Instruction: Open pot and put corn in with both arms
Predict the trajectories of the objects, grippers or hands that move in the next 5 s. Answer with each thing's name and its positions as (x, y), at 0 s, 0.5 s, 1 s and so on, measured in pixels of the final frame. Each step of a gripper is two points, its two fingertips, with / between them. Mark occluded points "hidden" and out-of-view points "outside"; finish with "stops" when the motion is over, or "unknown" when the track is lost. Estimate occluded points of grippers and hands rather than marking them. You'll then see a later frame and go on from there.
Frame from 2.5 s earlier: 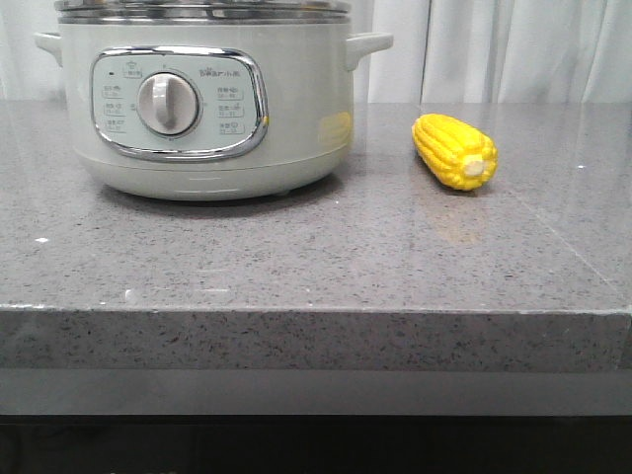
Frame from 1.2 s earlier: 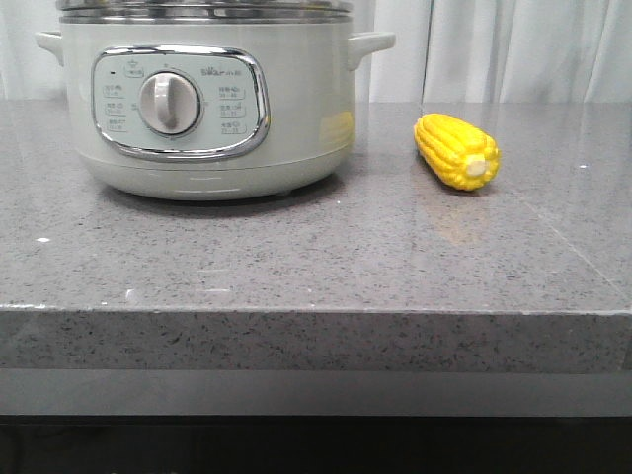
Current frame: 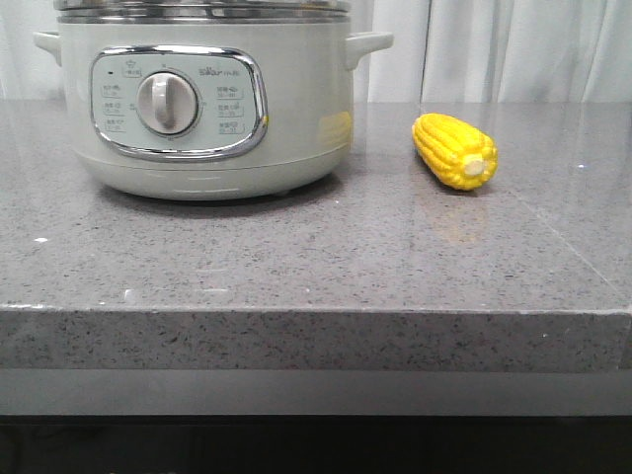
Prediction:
yellow corn cob: (455, 151) (455, 151) (455, 151) (455, 151) (455, 151) (455, 151) (455, 151) (456, 151) (458, 152) (451, 152) (502, 8)
robot's right gripper: outside outside outside outside outside outside outside (475, 20)/(537, 30) (437, 118)/(491, 123) (442, 147)/(480, 149) (481, 2)/(523, 4)

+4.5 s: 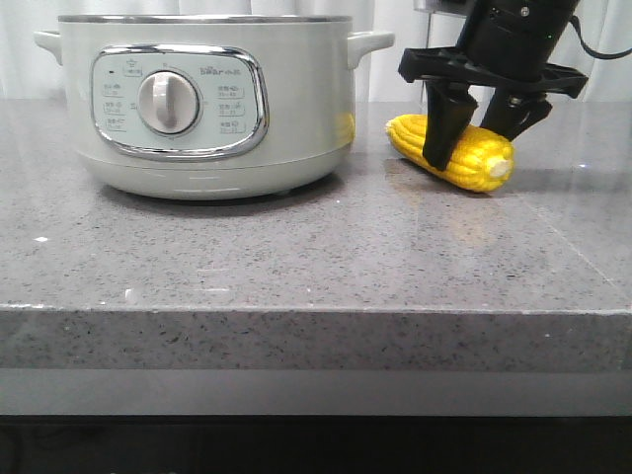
yellow corn cob: (451, 152) (503, 7) hidden hidden (247, 3) hidden hidden hidden hidden hidden hidden
robot's right gripper: (442, 147)/(480, 149) outside/(524, 2) outside outside outside (241, 62)/(277, 61) (233, 44)/(285, 44) outside outside outside outside

